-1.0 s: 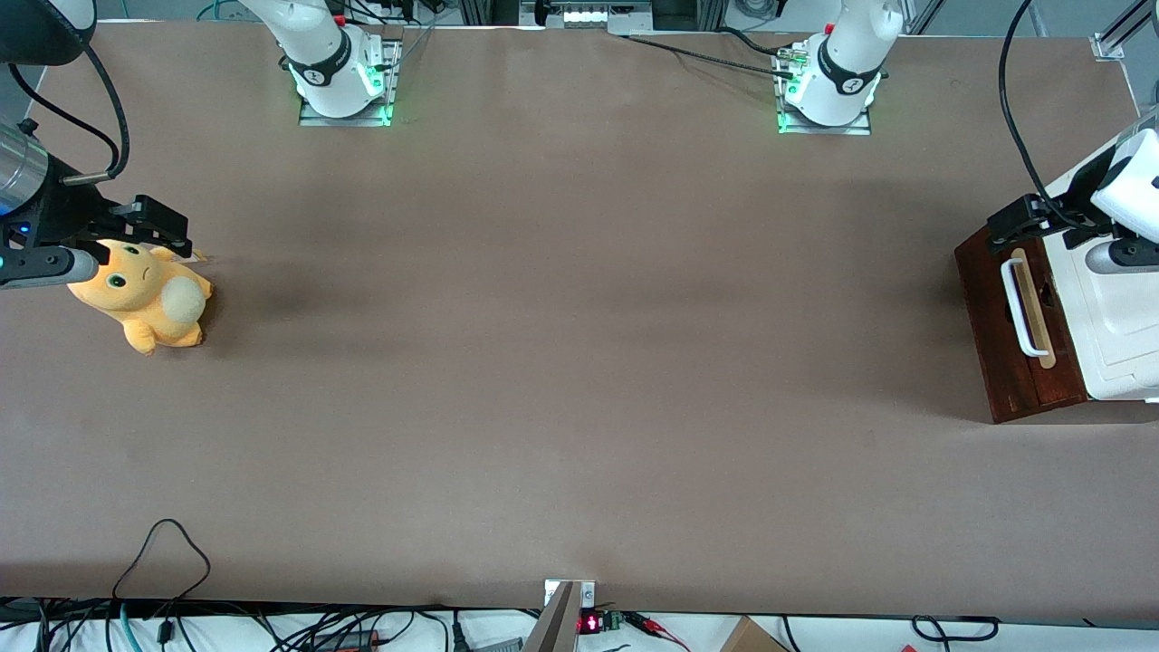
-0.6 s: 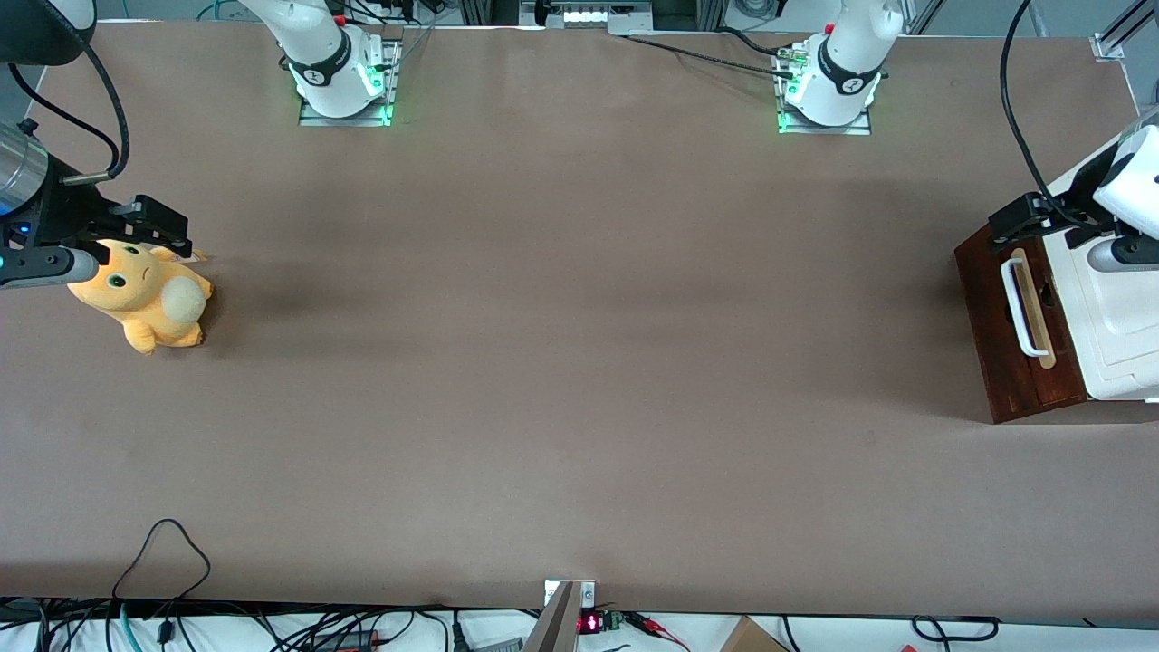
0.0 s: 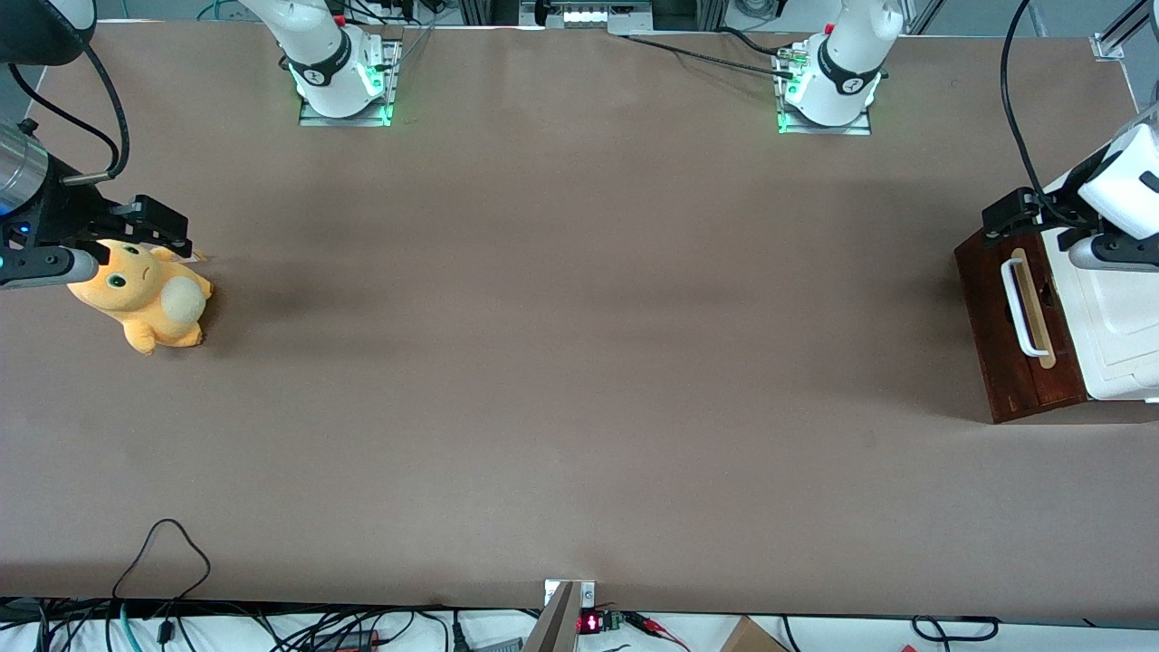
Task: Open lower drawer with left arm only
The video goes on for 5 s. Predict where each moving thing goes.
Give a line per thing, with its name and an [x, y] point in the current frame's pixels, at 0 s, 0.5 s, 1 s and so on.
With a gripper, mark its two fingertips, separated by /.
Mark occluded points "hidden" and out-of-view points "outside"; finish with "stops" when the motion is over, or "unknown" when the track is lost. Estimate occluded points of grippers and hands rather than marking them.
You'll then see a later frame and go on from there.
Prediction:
gripper: [985, 242]/[1058, 245] [994, 268]/[1075, 258] [983, 298]/[1037, 278] [999, 310]/[1040, 295] [1010, 305]/[1045, 291] [1017, 304]/[1040, 294] [1024, 303]/[1043, 295] [1026, 304]/[1039, 298] [1026, 304]/[1037, 299] [1029, 303]/[1036, 300] [1016, 306]/[1023, 303]

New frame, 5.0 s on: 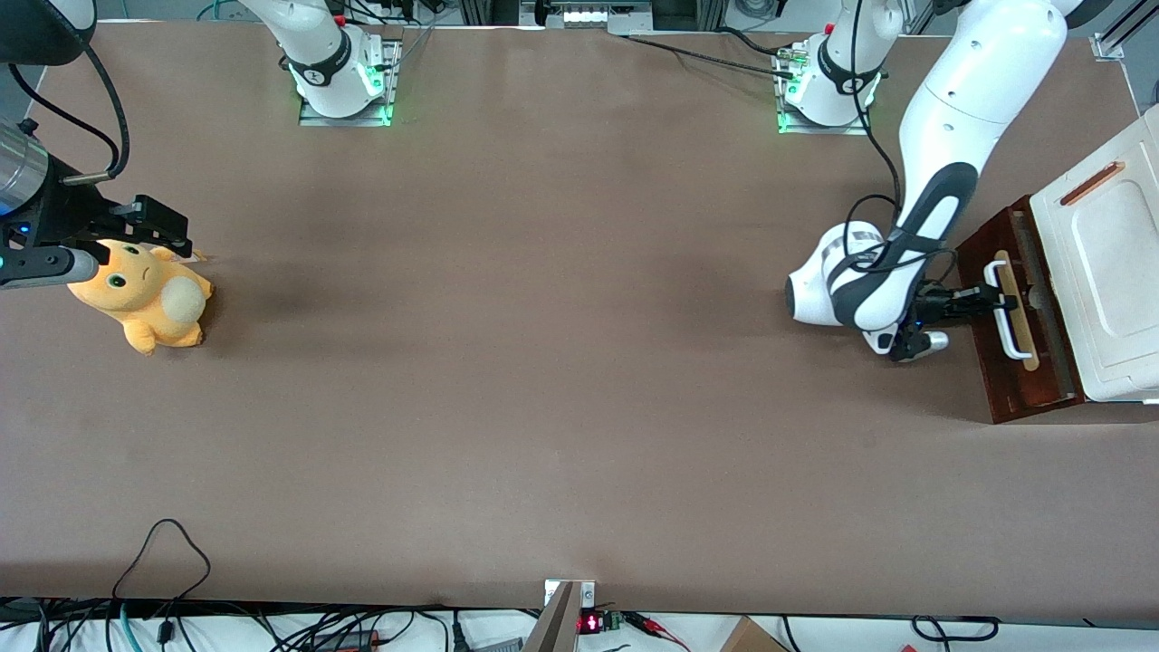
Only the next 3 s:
wooden drawer with white handle: [1072, 306] [1037, 308] [1009, 311] stops
gripper: [1013, 306]/[1020, 303] [977, 310]/[984, 307] [942, 314]/[949, 311] [931, 319]/[959, 306] [900, 320]/[956, 297] [899, 282]/[971, 264] [974, 257]/[1049, 256]

